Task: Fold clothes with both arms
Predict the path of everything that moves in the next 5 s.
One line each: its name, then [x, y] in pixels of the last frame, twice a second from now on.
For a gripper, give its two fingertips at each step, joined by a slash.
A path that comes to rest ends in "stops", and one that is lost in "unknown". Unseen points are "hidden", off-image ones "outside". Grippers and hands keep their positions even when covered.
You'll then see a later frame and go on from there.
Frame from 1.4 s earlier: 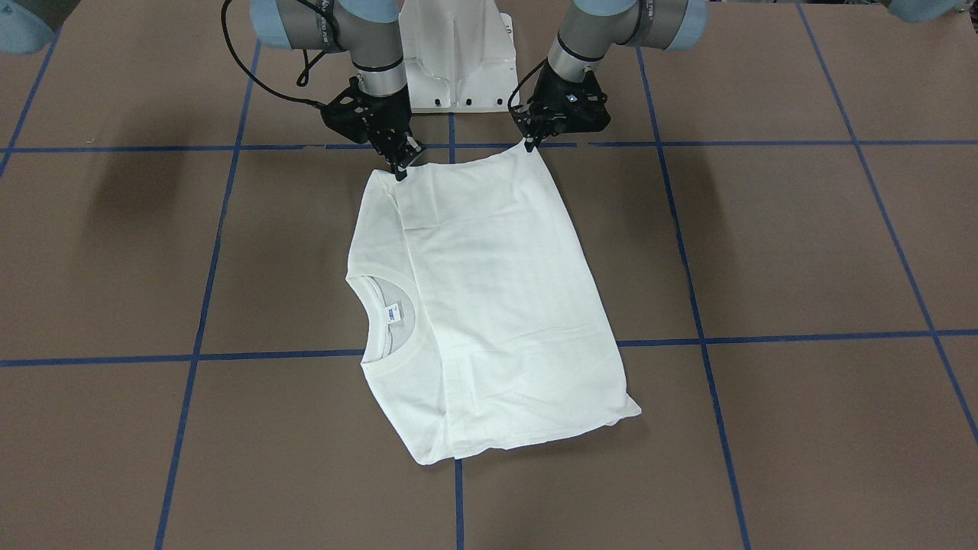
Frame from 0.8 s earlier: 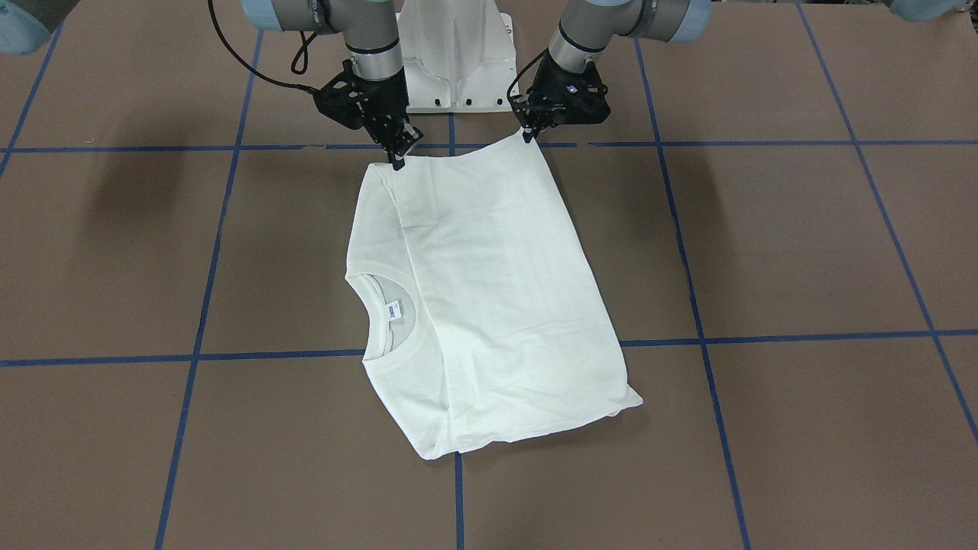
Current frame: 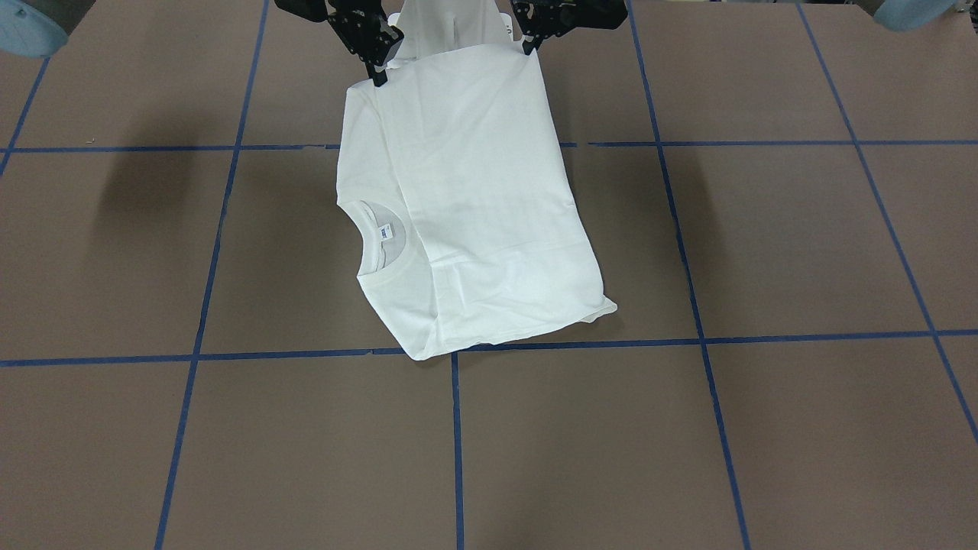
white T-shirt: [466, 209] [473, 228] [480, 246] [484, 263] [488, 275] [491, 284] stops
robot's left gripper: [527, 53]/[526, 53] [534, 74]/[534, 74] [565, 136]/[565, 136] [581, 205]/[580, 205] [593, 250]/[592, 250] [603, 282]/[602, 282] [612, 289]/[600, 290] [622, 267]/[567, 268] [601, 259]/[548, 258] [604, 280]/[553, 280] [632, 328]/[578, 333]
robot's right gripper: [381, 85]/[379, 85] [391, 102]/[390, 102] [416, 164]/[414, 163] [427, 222]/[425, 222] [437, 279]/[435, 278] [438, 305]/[436, 304] [440, 311]/[428, 307] [458, 304]/[406, 288] stops

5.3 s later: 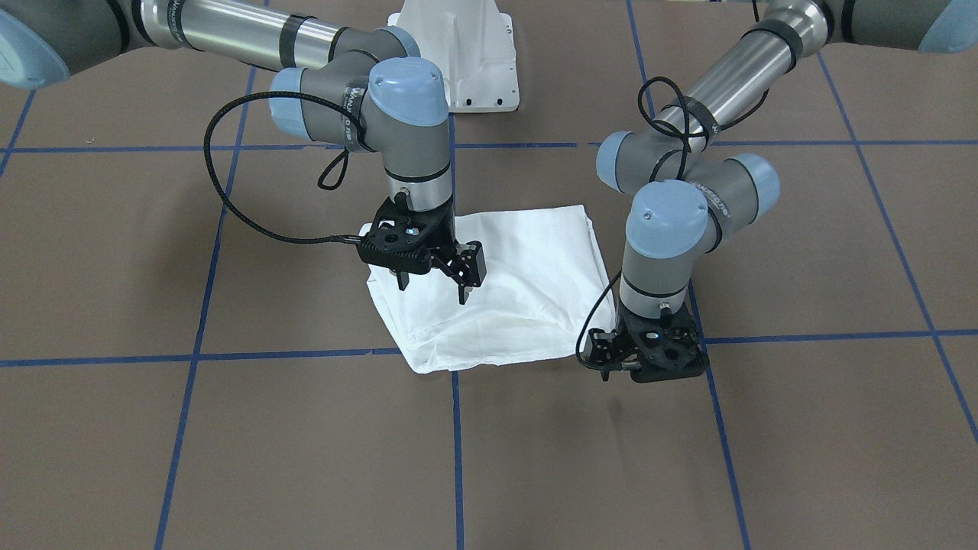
robot's left gripper: [661, 367]/[604, 373] [731, 398]/[665, 394] [772, 383]/[704, 371] stops
robot's right gripper: [460, 303]/[405, 290] [468, 304]/[414, 291] [500, 333]/[445, 319] [514, 325]/[470, 315] [506, 312]/[486, 308] [488, 319]/[488, 319] [479, 333]/[479, 333] [483, 335]/[472, 332] [483, 333]/[450, 309] [478, 332]/[446, 305] [476, 329]/[449, 306]

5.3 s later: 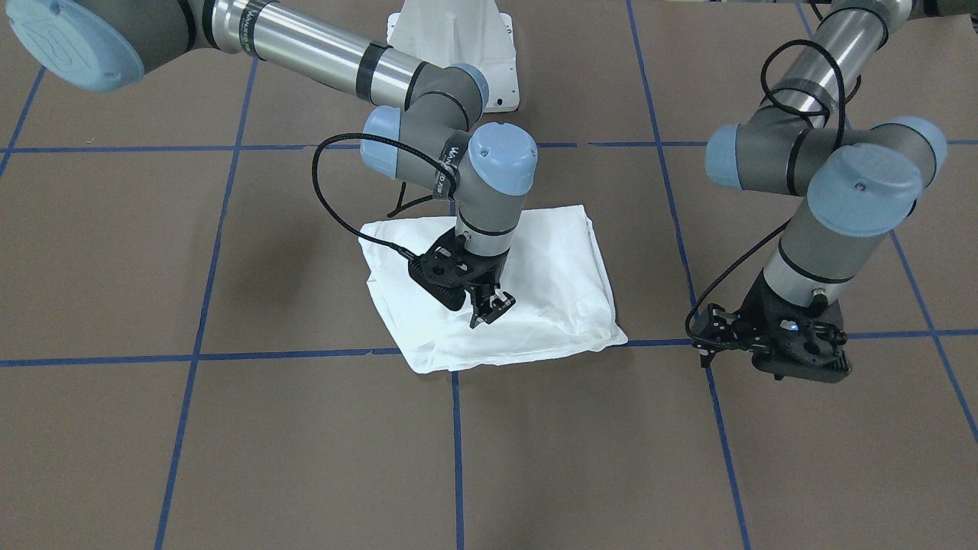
robot's left gripper: [774, 375]/[707, 363] [774, 374]/[707, 362] [774, 374]/[706, 362] [771, 371]/[703, 359] [769, 357]/[702, 345] [806, 336]/[737, 319] [935, 322]/[860, 298] outside/[939, 252] outside outside outside
robot's right gripper: [472, 326]/[452, 310] [461, 322]/[460, 321] [449, 337]/[448, 336] [447, 349]/[434, 341] [439, 358]/[384, 337] [299, 338]/[231, 338] [107, 321]/[28, 338] outside outside outside outside

